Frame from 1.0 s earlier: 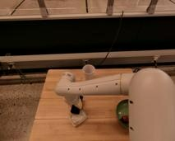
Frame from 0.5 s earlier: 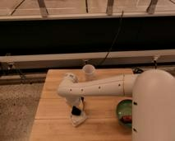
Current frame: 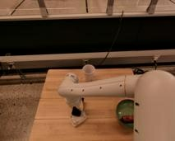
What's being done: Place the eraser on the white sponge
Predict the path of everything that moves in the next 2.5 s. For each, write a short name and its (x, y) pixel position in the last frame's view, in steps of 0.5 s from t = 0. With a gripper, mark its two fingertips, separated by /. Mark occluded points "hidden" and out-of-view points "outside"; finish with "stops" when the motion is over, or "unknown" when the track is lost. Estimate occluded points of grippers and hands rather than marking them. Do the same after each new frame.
robot's right gripper: (75, 108)/(74, 108) (77, 109)/(72, 108) (82, 110)/(69, 108) (85, 110)/(67, 107) (86, 110)/(68, 107) (87, 109)/(68, 107)

